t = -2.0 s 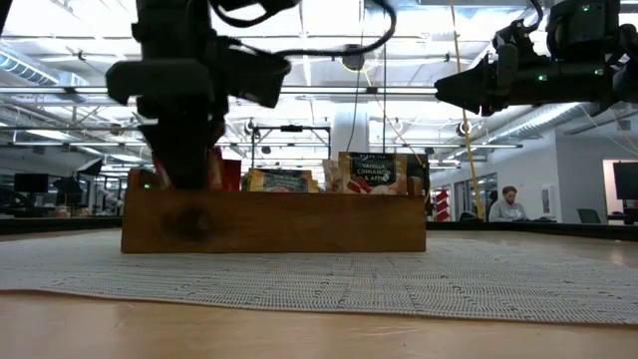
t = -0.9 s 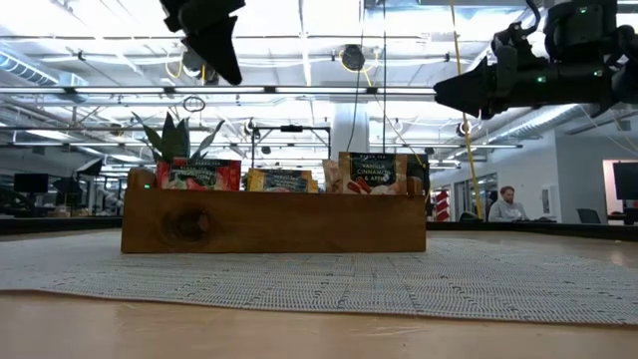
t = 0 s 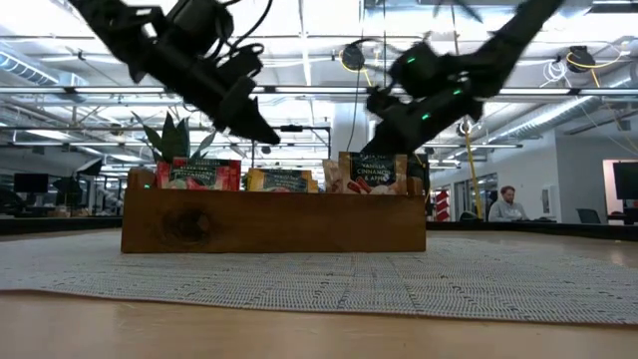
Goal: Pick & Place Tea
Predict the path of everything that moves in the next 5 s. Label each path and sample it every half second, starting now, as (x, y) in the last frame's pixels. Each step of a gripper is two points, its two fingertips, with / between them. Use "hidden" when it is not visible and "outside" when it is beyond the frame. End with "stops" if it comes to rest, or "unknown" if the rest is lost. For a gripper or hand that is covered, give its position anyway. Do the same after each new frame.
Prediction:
red strawberry tea packet: hidden hidden hidden hidden hidden hidden (276, 161) (277, 161) (278, 144) (267, 126) (251, 116)
robot's left gripper: (281, 141)/(282, 140) (280, 143)/(281, 143) (278, 147)/(279, 147) (277, 148)/(278, 148) (277, 150)/(278, 149) (263, 164)/(270, 159) (270, 160)/(280, 138) (270, 160)/(279, 143) (272, 145)/(272, 145) (235, 127)/(235, 127) (226, 99)/(226, 99)
robot's right gripper: (347, 166)/(349, 172) (308, 220)/(308, 214) (317, 232)/(321, 226) (327, 235)/(328, 233) (320, 212)/(320, 212) (310, 189)/(310, 189) (293, 174)/(293, 174) (290, 169)/(290, 169) (293, 173)/(294, 170) (318, 170)/(319, 164) (368, 121)/(371, 118)

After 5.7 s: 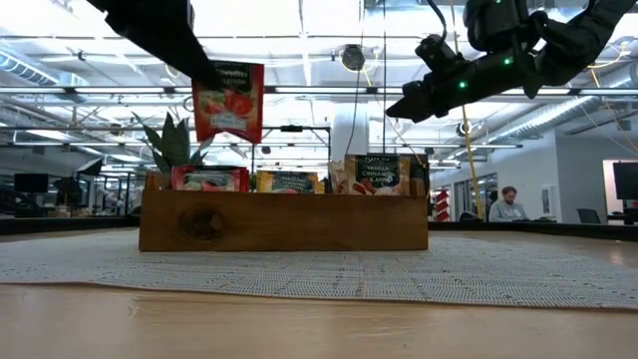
red strawberry tea packet: (228, 102) (220, 135) (212, 169) (205, 195) (203, 194) (202, 189) (201, 191) stops
robot's left gripper: (224, 85)/(224, 85) (198, 136)/(198, 136) (207, 154)/(207, 154) (205, 193)/(205, 193) (209, 181)/(208, 181) (200, 168)/(200, 168) (208, 164)/(208, 167) (230, 133)/(230, 135) (186, 144)/(192, 151) (251, 174)/(262, 168) (242, 228)/(250, 228)
robot's right gripper: (385, 111)/(389, 110) (385, 114)/(389, 112) (385, 114)/(389, 113) (385, 115)/(389, 113) (385, 115)/(389, 114) (385, 115)/(389, 114) (385, 115)/(389, 114) (385, 116)/(389, 114) (385, 120)/(390, 117) stops

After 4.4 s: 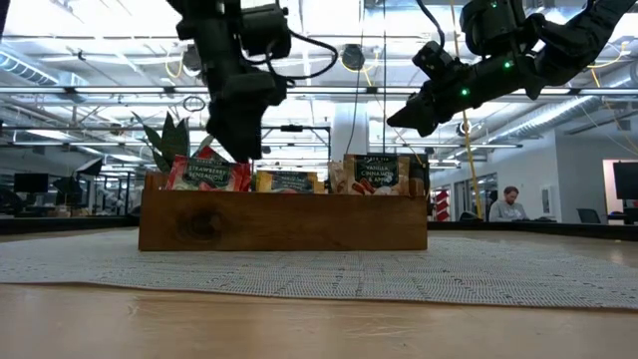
grey woven placemat: (319, 264) (319, 264) (319, 264) (319, 264) (319, 264) (319, 264) (319, 264) (319, 264) (312, 261) (299, 256) (290, 254)
red strawberry tea packet: (201, 194) (201, 194) (201, 194) (201, 194) (203, 192) (207, 185) (211, 178) (211, 177) (209, 175) stops
vanilla cinnamon tea packet: (376, 189) (376, 189) (376, 189) (376, 189) (376, 189) (376, 189) (376, 189) (376, 189) (371, 190) (364, 191) (358, 191)
robot's left gripper: (247, 168)/(258, 161) (243, 217)/(251, 216) (235, 248)/(241, 250) (243, 215)/(243, 215) (244, 193)/(247, 191) (227, 253)/(238, 255) (228, 254)/(229, 254) (243, 196)/(243, 196) (242, 202)/(242, 203) (241, 247)/(240, 253) (204, 212)/(208, 216)

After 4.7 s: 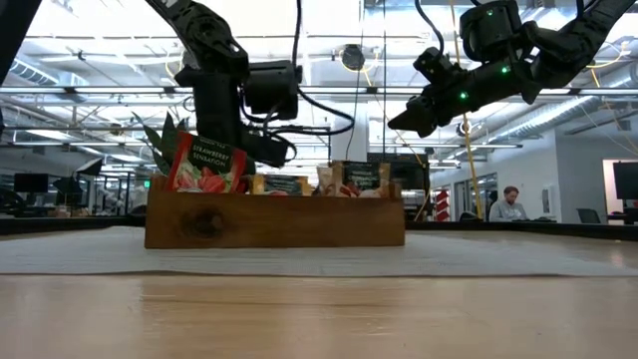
red strawberry tea packet: hidden hidden hidden hidden hidden hidden (212, 127) (220, 130) (212, 140) (201, 157) (195, 174)
robot's left gripper: (224, 237)/(226, 243) (202, 204)/(207, 206) (179, 223)/(181, 231) (180, 244)/(177, 250) (182, 248)/(181, 249) (194, 197)/(194, 197) (211, 125)/(211, 125) (217, 126)/(216, 127) (190, 134)/(189, 135) (199, 144)/(198, 145) (186, 175)/(184, 176)

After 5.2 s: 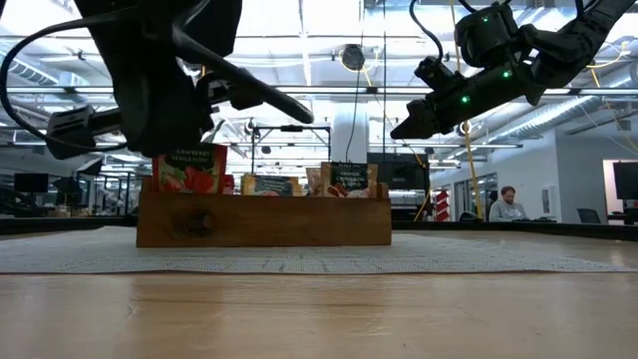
wooden tea box: (263, 218) (263, 218) (252, 218) (252, 218) (252, 218) (252, 218) (252, 218) (247, 218) (218, 218) (211, 218) (211, 218)
grey woven placemat: (287, 253) (287, 253) (287, 253) (287, 253) (287, 253) (287, 253) (287, 253) (286, 253) (269, 253) stops
red strawberry tea packet: (189, 177) (191, 181) (180, 177) (180, 177) (180, 177) (180, 177) (180, 177) (174, 177) (145, 177) (139, 177) (139, 177)
red strawberry tea packet: (192, 179) hidden hidden hidden hidden hidden hidden hidden (155, 187) stops
yellow tea packet: (270, 203) (270, 203) (262, 203) (262, 203) (262, 203) (262, 203) (262, 203) (258, 203) (234, 203) (228, 203) (228, 203)
vanilla cinnamon tea packet: (349, 191) (349, 191) (339, 191) (339, 191) (339, 191) (339, 191) (339, 191) (336, 191) (310, 191) (304, 191) (304, 191)
robot's left gripper: (193, 172)/(187, 174) (199, 169)/(179, 179) (187, 150)/(148, 171) (223, 43)/(219, 59) (145, 67)/(162, 66) (145, 79)/(160, 71) (171, 58)/(175, 43) (173, 80)/(180, 69) (173, 85)/(182, 73) (171, 90)/(180, 79) (171, 91)/(180, 79)
robot's right gripper: (389, 134)/(395, 132) (389, 134)/(395, 132) (389, 134)/(395, 132) (389, 134)/(395, 132) (397, 93)/(400, 97) (405, 103)/(408, 107) (330, 160)/(332, 163) (309, 226)/(307, 226) (313, 243)/(313, 239) (314, 241)/(314, 241) (304, 164)/(304, 164)

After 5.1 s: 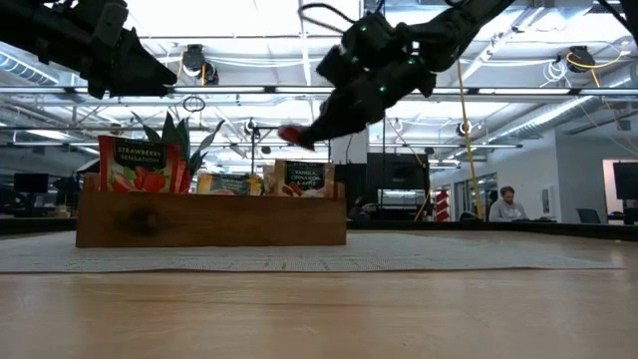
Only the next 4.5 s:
red strawberry tea packet: (296, 137) (255, 47) (242, 93) (247, 101) (248, 105) (240, 103) (193, 94) (139, 129) (137, 172) (137, 182)
robot's left gripper: (171, 91)/(180, 80) (172, 90)/(181, 77) (194, 103)/(205, 85) (224, 115)/(235, 88) (244, 113)/(253, 84) (249, 89)/(249, 88) (214, 63)/(214, 63) (151, 123)/(151, 123) (162, 161)/(162, 161) (169, 171)/(167, 168)
robot's right gripper: (297, 145)/(297, 145) (260, 66)/(260, 66) (244, 98)/(244, 98) (252, 111)/(252, 111) (252, 111)/(252, 111) (254, 113)/(254, 112) (280, 160)/(283, 156) (322, 109)/(326, 106) (345, 90)/(350, 89) (346, 93)/(351, 92)

